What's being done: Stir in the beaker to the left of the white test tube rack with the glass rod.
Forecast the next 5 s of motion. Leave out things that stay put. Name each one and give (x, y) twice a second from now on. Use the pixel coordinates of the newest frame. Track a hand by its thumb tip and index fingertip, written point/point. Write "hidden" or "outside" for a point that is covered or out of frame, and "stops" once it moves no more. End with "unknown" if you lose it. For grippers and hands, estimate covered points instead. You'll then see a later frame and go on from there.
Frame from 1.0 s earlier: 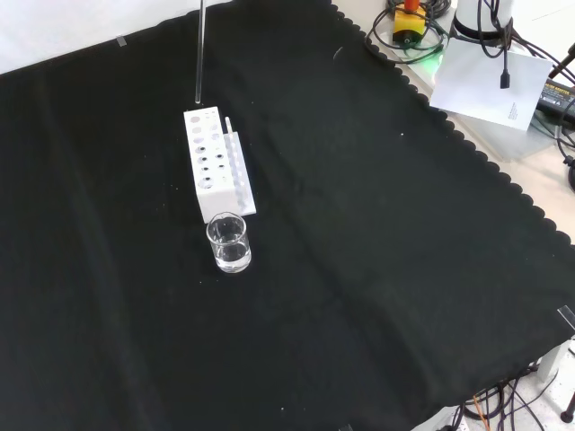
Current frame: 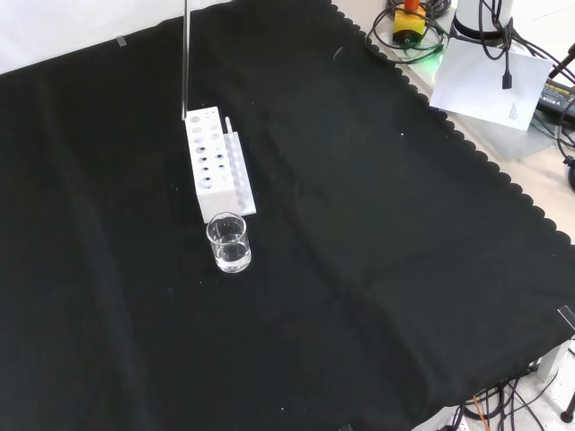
glass stirring rod: (186, 50) (197, 82) (208, 110) (213, 129) (215, 150) (217, 173) (223, 196) (226, 209) (219, 212) (214, 205) (221, 203)
white robot hand: outside (213, 37)/(199, 40) (220, 53)/(205, 56) (224, 75)/(209, 78) (224, 95)/(208, 101) (226, 123)/(211, 127) (229, 150)/(216, 157) (232, 167)/(219, 175) (224, 171)/(211, 180) (219, 163)/(207, 171) (228, 160)/(215, 168)

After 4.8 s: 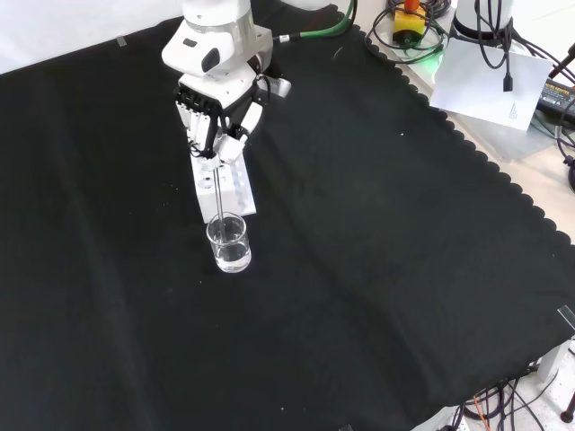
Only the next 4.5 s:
white robot hand: (225, 157)/(212, 164) (233, 165)/(220, 173) (224, 167)/(211, 175) (227, 156)/(215, 164) (225, 162)/(213, 170) (222, 168)/(209, 176) (235, 163)/(223, 171) (235, 165)/(222, 173) (228, 156)/(215, 164) (227, 145)/(215, 154)

